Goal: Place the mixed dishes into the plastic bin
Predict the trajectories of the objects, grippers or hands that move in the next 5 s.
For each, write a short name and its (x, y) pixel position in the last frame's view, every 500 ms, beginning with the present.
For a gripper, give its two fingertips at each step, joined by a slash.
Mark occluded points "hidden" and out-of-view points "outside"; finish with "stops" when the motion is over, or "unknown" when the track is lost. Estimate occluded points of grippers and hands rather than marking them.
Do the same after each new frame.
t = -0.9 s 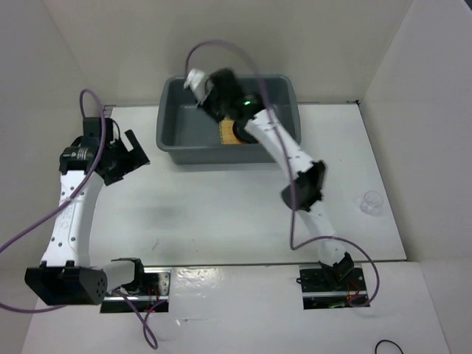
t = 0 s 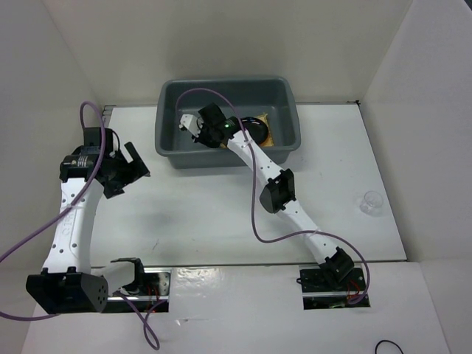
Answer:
robot's left gripper: (123, 190)/(147, 174) (126, 198)/(150, 182) (130, 193)/(153, 179) (134, 192)/(157, 178) (135, 189)/(158, 176) (135, 193)/(158, 179) (135, 197)/(158, 183) stops
robot's right gripper: (207, 145)/(208, 144) (204, 137)/(213, 116) (319, 78)/(346, 69) (338, 183)/(363, 176) (342, 193)/(366, 187) (342, 196)/(365, 191) (345, 196)/(368, 194) (347, 187)/(371, 184) (353, 200)/(377, 199) (350, 206)/(369, 204) (351, 207)/(362, 205)

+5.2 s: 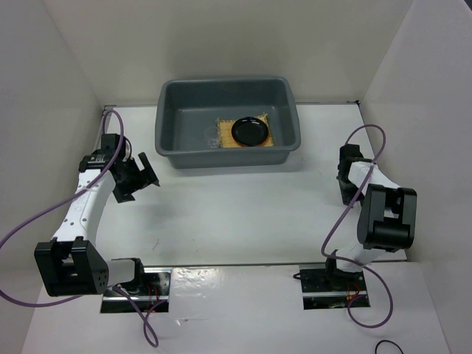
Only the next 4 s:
clear plastic cup: hidden hidden (301, 41) (195, 97) (176, 127) hidden hidden hidden (192, 136)
robot's left gripper: (134, 198)/(157, 185) (133, 197)/(156, 184) (133, 197)/(156, 184) (133, 197)/(156, 184) (134, 198)/(157, 185) (134, 199)/(157, 186) (134, 199)/(157, 186) (130, 196)/(153, 183) (127, 189)/(150, 176)
robot's right gripper: (354, 206)/(361, 205) (357, 183)/(357, 183) (299, 46)/(299, 46) (196, 103)/(196, 103) (181, 136)/(181, 136) (192, 144)/(192, 143) (187, 144)/(190, 129) (213, 60)/(238, 42) (295, 109)/(321, 98)

